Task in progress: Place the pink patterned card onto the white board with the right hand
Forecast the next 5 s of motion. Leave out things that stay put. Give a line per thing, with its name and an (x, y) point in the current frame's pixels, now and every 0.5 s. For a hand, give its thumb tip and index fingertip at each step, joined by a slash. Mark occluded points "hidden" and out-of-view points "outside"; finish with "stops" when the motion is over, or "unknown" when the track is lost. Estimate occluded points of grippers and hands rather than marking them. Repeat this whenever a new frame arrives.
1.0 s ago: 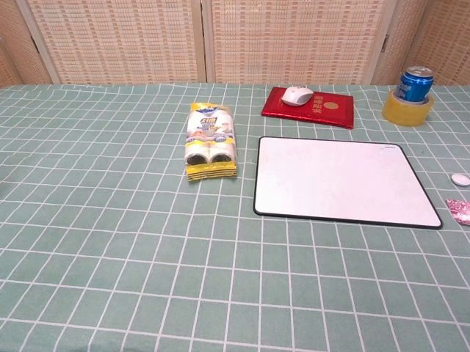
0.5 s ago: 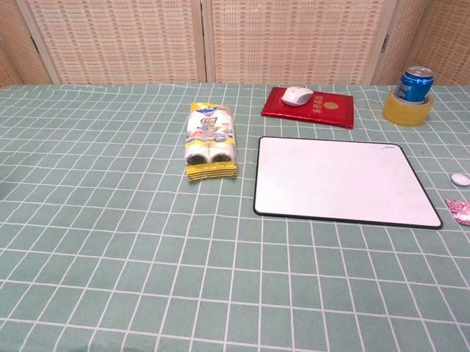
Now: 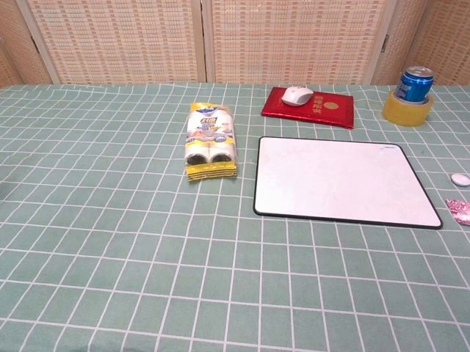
pink patterned card: (469, 213) (469, 213) (469, 213) (469, 213) (469, 213) (469, 213) (469, 213) (469, 212) (468, 210) (422, 177) (344, 164)
right robot hand: outside outside outside outside outside outside outside outside outside (436, 191)/(423, 165) (355, 175)/(348, 153)

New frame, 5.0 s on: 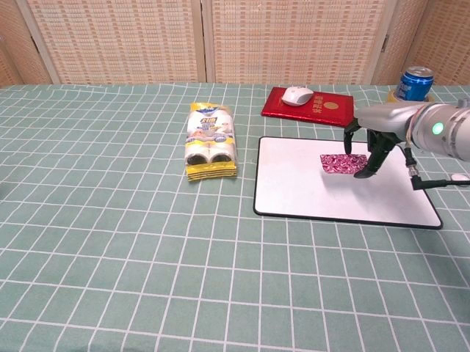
pink patterned card: (344, 164) (348, 175) stops
round white magnet: (460, 180) (460, 180) (460, 180) (460, 180) (460, 180) (460, 180) (450, 176) (416, 170) (360, 170) (352, 169) (351, 171)
right robot hand: (355, 175)/(348, 153) (358, 186)/(341, 147) (449, 161)/(444, 137) (469, 183)/(469, 164) (464, 185)/(461, 172) (458, 184)/(456, 173) (448, 181)/(446, 169) (413, 175)/(411, 162) (358, 175)/(356, 163) (358, 168)/(355, 155) (395, 144)/(387, 121)

